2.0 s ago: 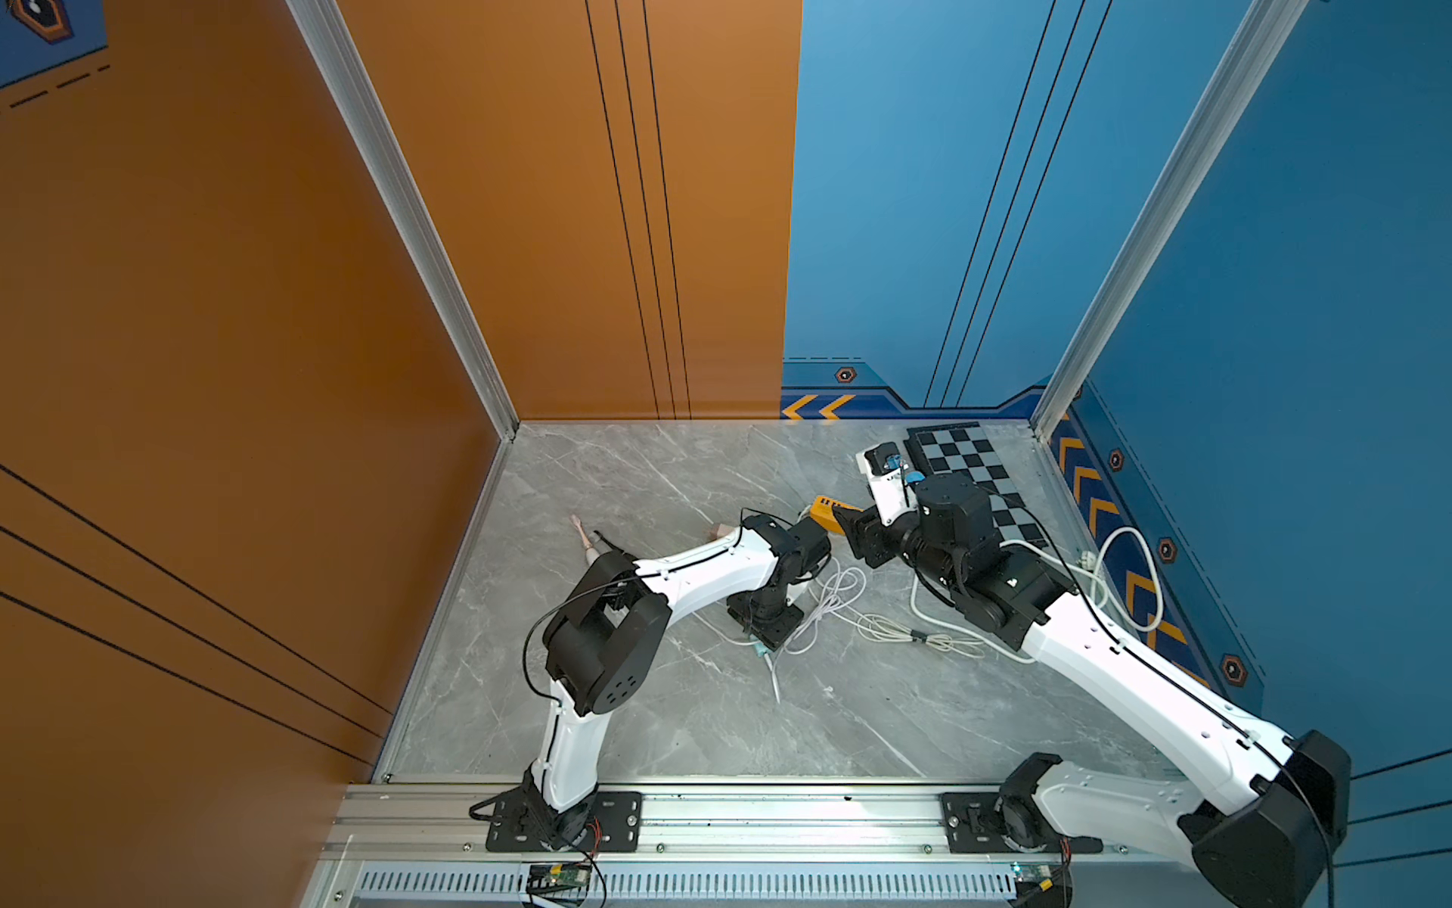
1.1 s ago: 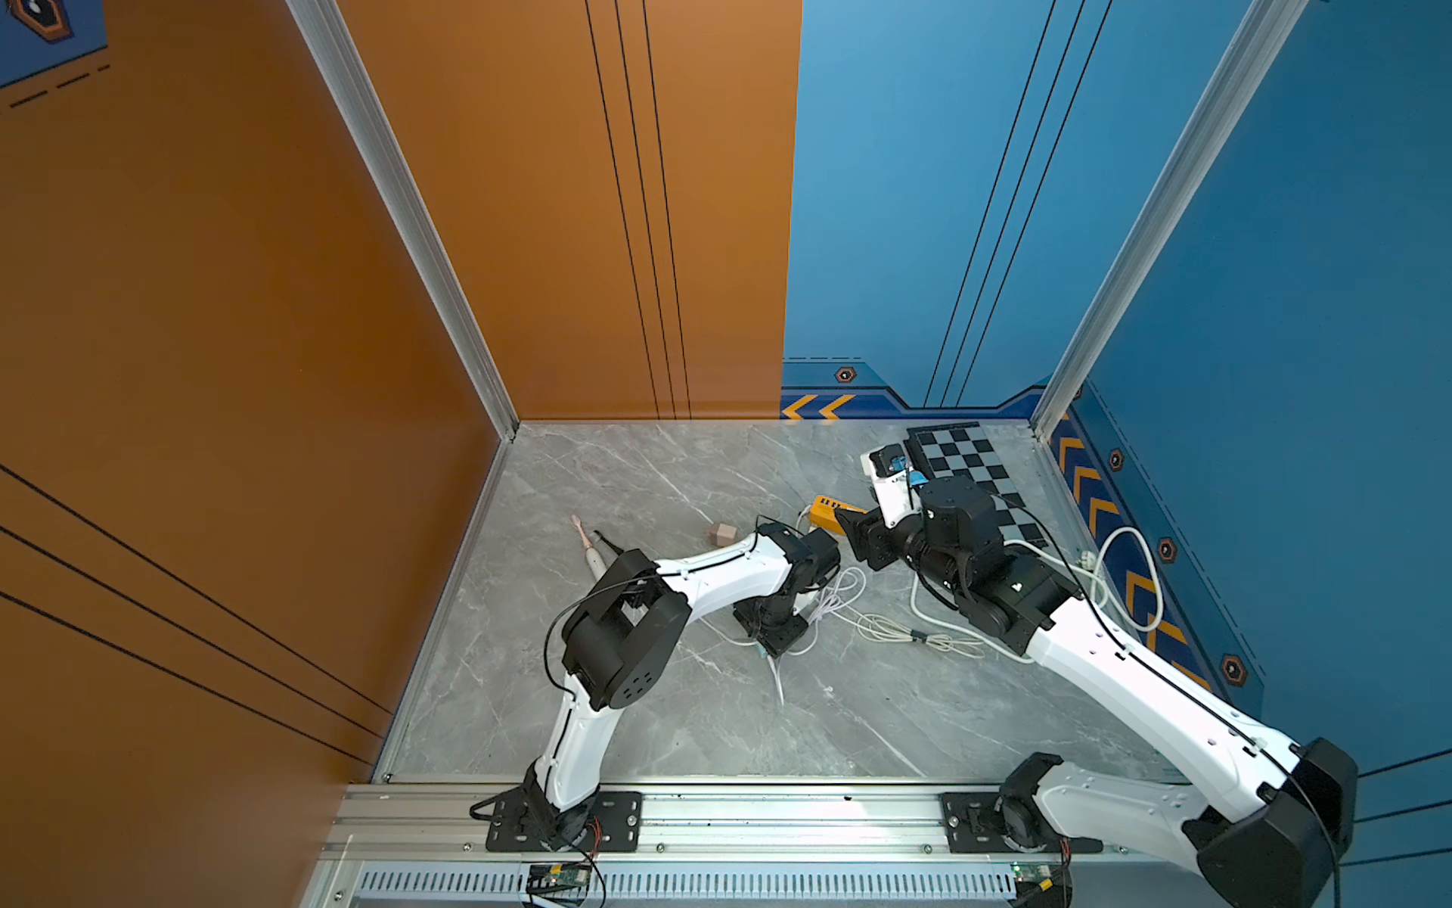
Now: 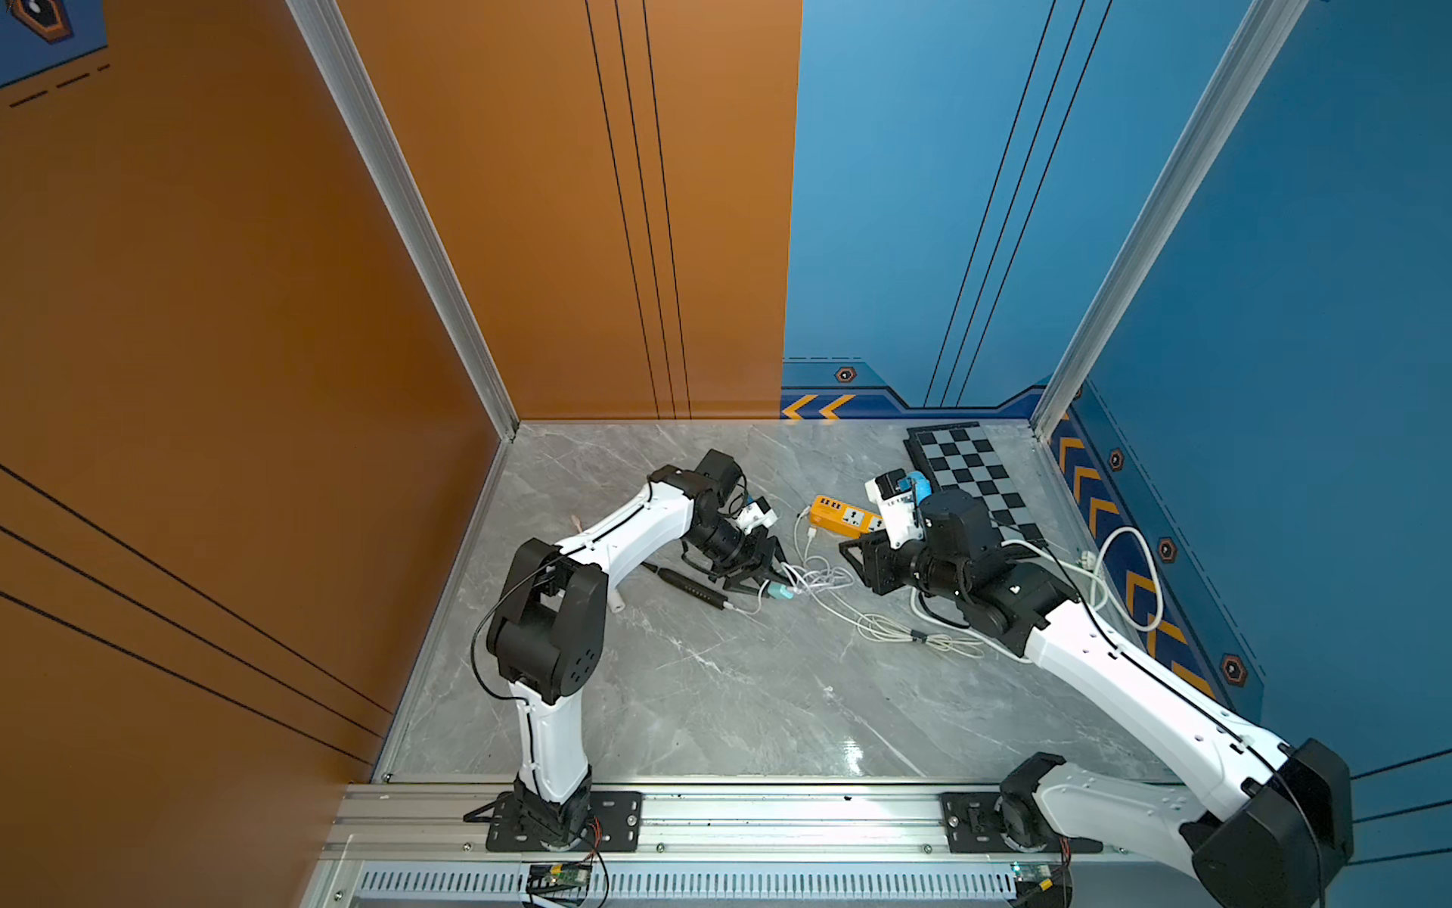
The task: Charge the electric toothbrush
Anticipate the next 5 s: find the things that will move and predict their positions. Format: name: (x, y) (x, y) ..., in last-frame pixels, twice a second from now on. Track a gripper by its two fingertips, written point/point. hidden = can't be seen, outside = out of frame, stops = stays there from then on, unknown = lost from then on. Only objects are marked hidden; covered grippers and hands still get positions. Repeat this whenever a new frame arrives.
teal charger plug: (780, 590) (783, 586) (783, 574) (785, 564) (787, 558) (808, 577) (835, 577) hidden hidden (864, 499) (863, 503)
thin white charging cable: (805, 583) (791, 578) (787, 567) (785, 561) (785, 555) (797, 558) (809, 563) (816, 552) (784, 539) (749, 526) (734, 532)
robot's left gripper: (772, 593)/(794, 583) (775, 592)/(796, 578) (775, 581)/(795, 565) (774, 567)/(795, 553) (774, 560)/(795, 547) (731, 542)/(765, 539) (767, 578)/(802, 585) (752, 574)/(753, 575) (705, 574)/(706, 574) (696, 529)/(697, 529) (676, 539)/(688, 540)
robot's right gripper: (840, 549)/(861, 541) (791, 611)/(805, 603) (785, 582)/(807, 580) (776, 557)/(796, 559) (778, 550)/(792, 552) (804, 584)/(817, 581) (832, 586)/(844, 581) (879, 543)/(892, 534) (878, 522)/(890, 514) (862, 500)/(873, 492) (845, 512)/(853, 504)

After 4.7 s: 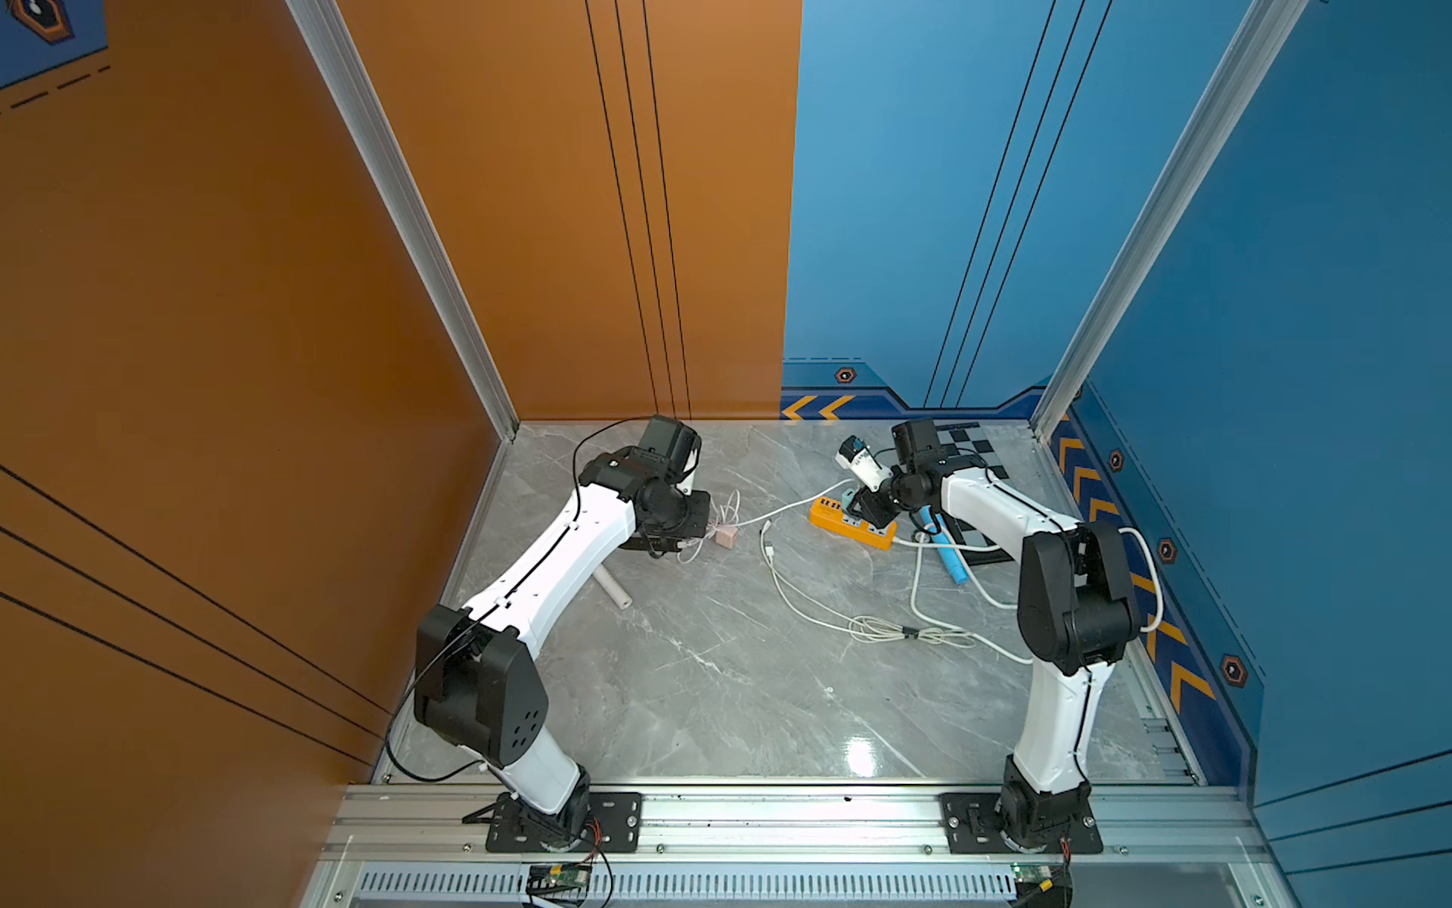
robot's left gripper: (690, 522)/(693, 523) (673, 539)/(693, 540) (669, 538)/(703, 541) (667, 536)/(706, 539) (668, 535)/(707, 538) (668, 535)/(707, 538) (669, 534)/(712, 538) (669, 529)/(723, 533) (686, 529)/(738, 532) (744, 518)/(781, 522) (732, 553)/(768, 557)
robot's right gripper: (850, 508)/(859, 501) (847, 512)/(855, 503) (854, 515)/(861, 505) (861, 527)/(868, 517) (857, 529)/(871, 512) (852, 514)/(863, 500) (860, 511)/(866, 502) (861, 514)/(868, 505) (873, 507)/(896, 483) (893, 503)/(926, 492) (798, 597)/(826, 582)

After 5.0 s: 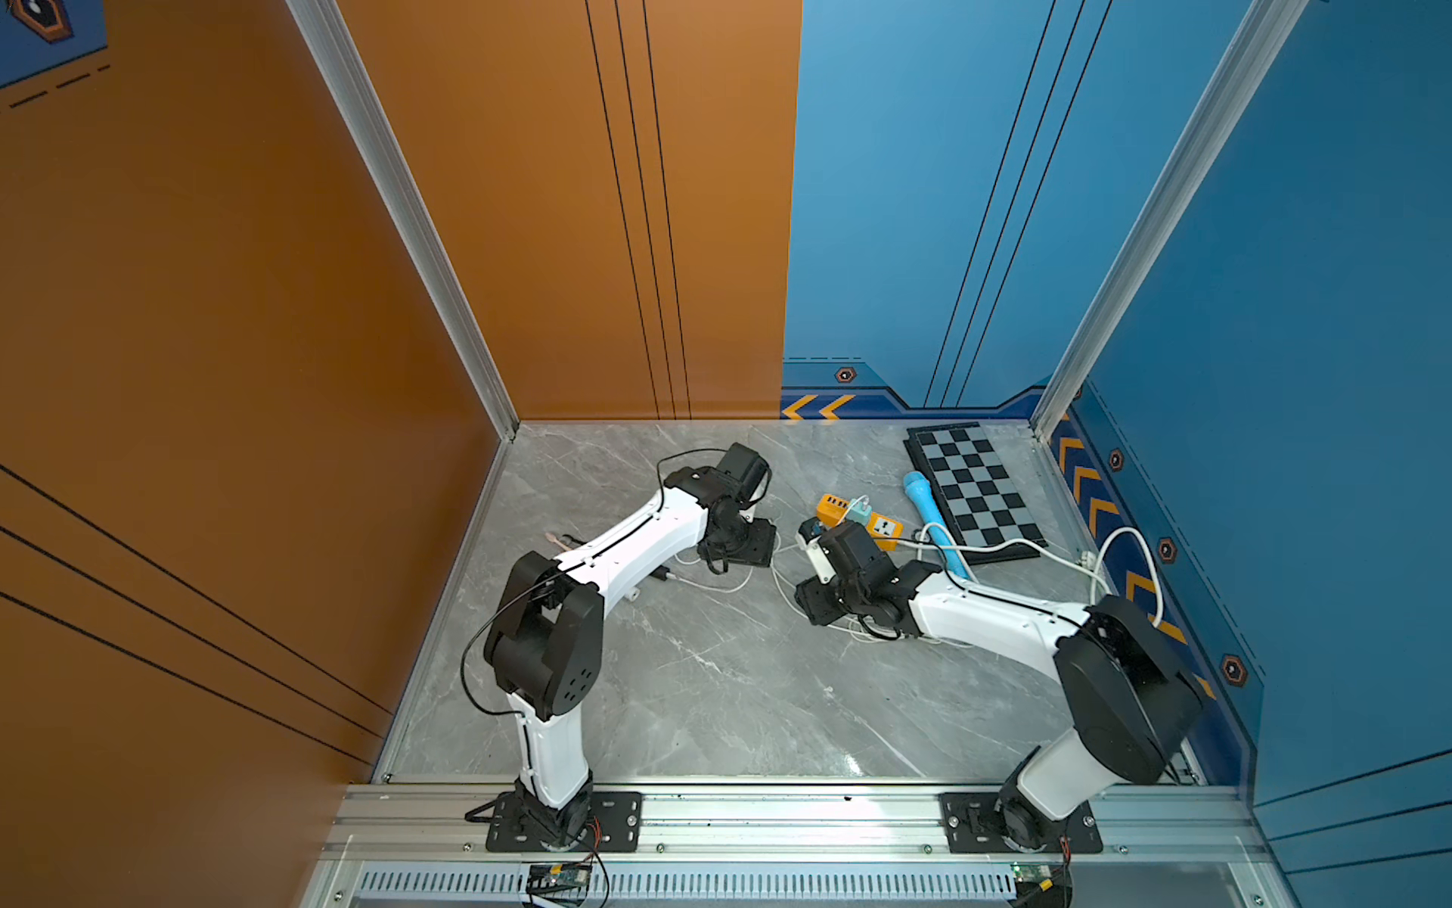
bundled white cable with black tie: (867, 617) (867, 617) (874, 652) (852, 673) (846, 676) (849, 676) (861, 675) (881, 671) (900, 667) stops
robot's left gripper: (732, 553)/(768, 557) (676, 538)/(717, 536) (673, 537)/(716, 535) (671, 540)/(715, 538) (670, 541)/(714, 539) (668, 542)/(712, 540) (668, 541)/(712, 540) (694, 539)/(736, 540) (769, 560)/(768, 613) (797, 556)/(785, 592) (816, 562)/(807, 585)
robot's right gripper: (798, 597)/(826, 582) (776, 603)/(792, 592) (822, 637)/(824, 635) (793, 686)/(802, 673) (765, 631)/(777, 622) (767, 636)/(775, 630) (765, 629)/(771, 625) (795, 590)/(800, 587) (822, 574)/(826, 570) (827, 588)/(831, 583) (824, 590)/(827, 586)

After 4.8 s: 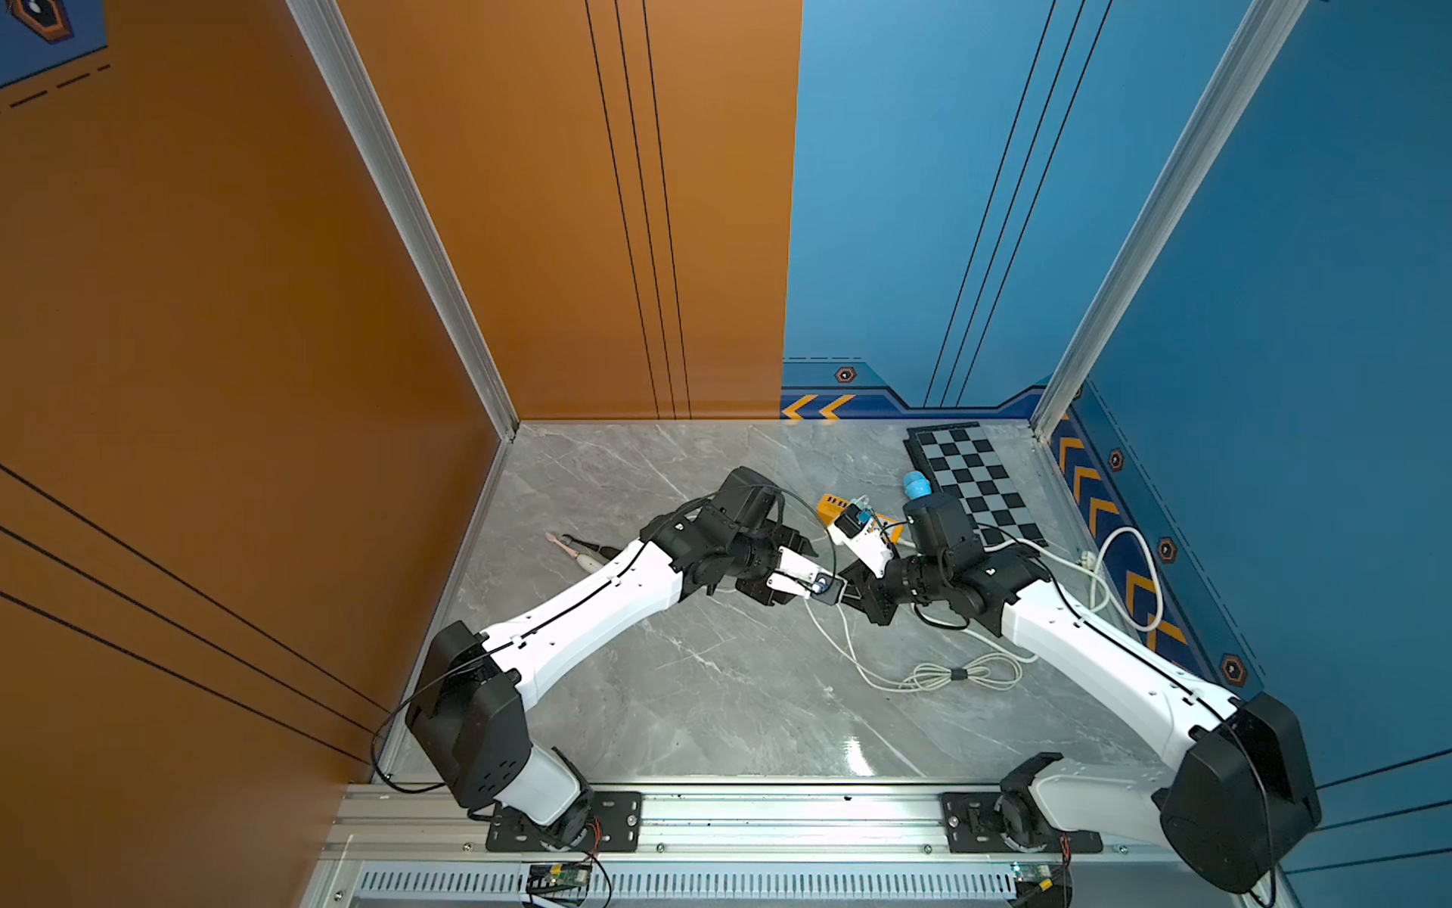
bundled white cable with black tie: (912, 665) (903, 665) (889, 661) (875, 664) (869, 665) (880, 658) (907, 641) (912, 638) (912, 638) (914, 629) (896, 599)
robot's left gripper: (814, 556)/(804, 585) (817, 567)/(811, 583) (798, 568)/(792, 598) (741, 547)/(760, 582) (733, 546)/(754, 580) (724, 539)/(749, 567) (739, 521)/(761, 507) (783, 534)/(798, 518) (794, 528)/(798, 524) (803, 508)/(805, 507) (821, 471)/(822, 471)
robot's right gripper: (825, 592)/(828, 587) (824, 589)/(825, 588) (838, 584)/(840, 582) (800, 629)/(810, 623) (791, 632)/(797, 628) (808, 609)/(809, 608) (819, 558)/(820, 558) (816, 549)/(817, 548) (814, 547)/(815, 546) (813, 533)/(826, 526) (828, 496)/(842, 496)

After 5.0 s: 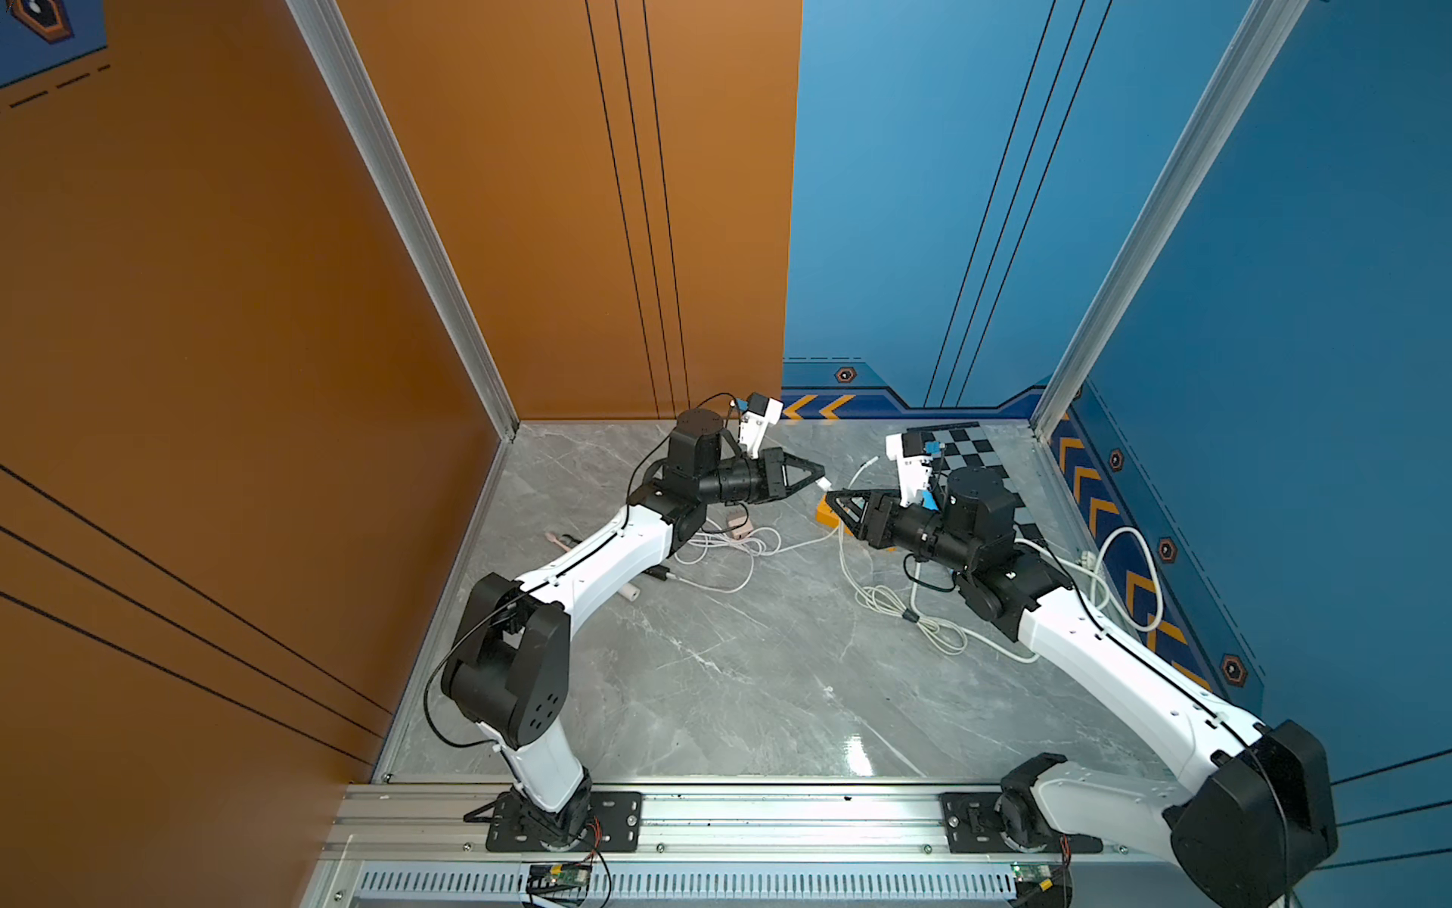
pink charger plug: (740, 524) (740, 524) (740, 524) (740, 524) (740, 524) (740, 524) (740, 524) (742, 521) (747, 513) (756, 488) (780, 397)
bundled white cable with black tie: (896, 599) (898, 598) (897, 597) (885, 593) (885, 605) (905, 623) (921, 632) (930, 638) (930, 638) (918, 630) (856, 593)
robot's left gripper: (821, 471)/(822, 471) (831, 468)/(832, 467) (842, 469)/(843, 469) (844, 460)/(845, 460) (829, 453)/(838, 452) (723, 476)/(746, 471) (714, 518)/(747, 511) (722, 529)/(752, 523) (731, 528)/(751, 524) (752, 488)/(771, 480) (773, 390)/(780, 375)
robot's right gripper: (828, 496)/(842, 496) (838, 487)/(848, 488) (843, 481)/(846, 481) (839, 483)/(841, 483) (842, 489)/(843, 489) (852, 529)/(855, 528) (855, 537)/(857, 536) (853, 539)/(856, 538) (852, 540)/(855, 540) (844, 533)/(847, 533) (807, 471)/(809, 472)

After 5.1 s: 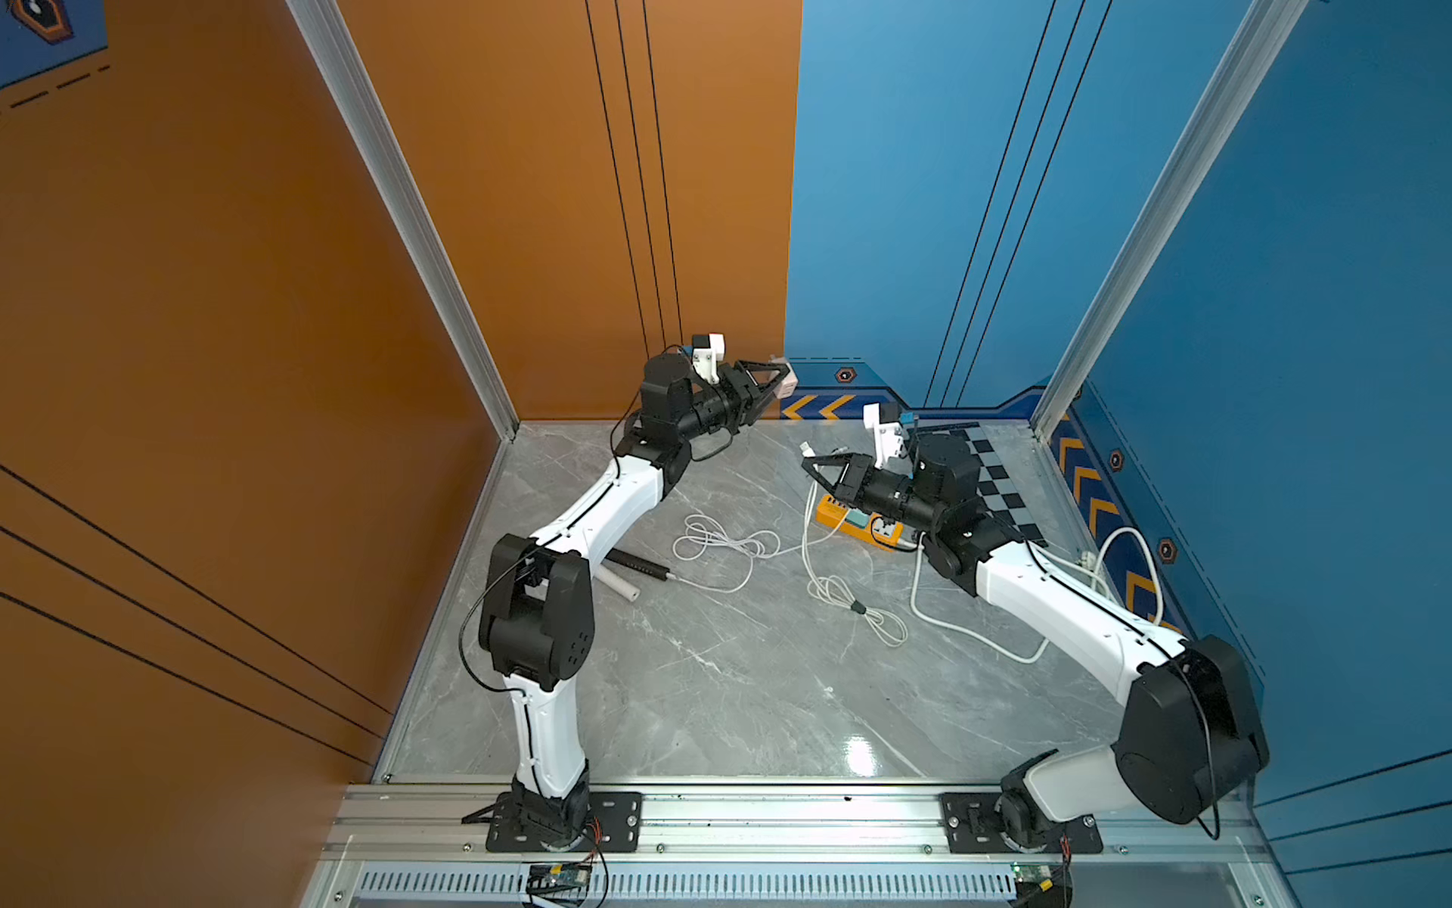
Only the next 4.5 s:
pink charger plug: (785, 379) (798, 385) (805, 383) (806, 379) (806, 376) (807, 374) (809, 377) (800, 440) (784, 511) (754, 557)
bundled white cable with black tie: (844, 586) (822, 557) (816, 539) (815, 533) (816, 529) (818, 525) (822, 527) (815, 565) (797, 607) (768, 644)
robot's left gripper: (782, 384)/(787, 369) (796, 396)/(797, 381) (808, 387)/(807, 373) (807, 385)/(805, 370) (805, 383)/(804, 369) (810, 384)/(809, 371) (814, 383)/(814, 374) (816, 420)/(818, 411) (770, 522)/(786, 525) (740, 570)/(759, 574)
robot's right gripper: (805, 462)/(806, 463) (819, 421)/(820, 422) (812, 409)/(812, 411) (808, 406)/(809, 408) (809, 403)/(809, 405) (812, 400)/(812, 402) (811, 398)/(812, 400) (815, 434)/(818, 437) (841, 499)/(856, 499) (789, 567)/(810, 578)

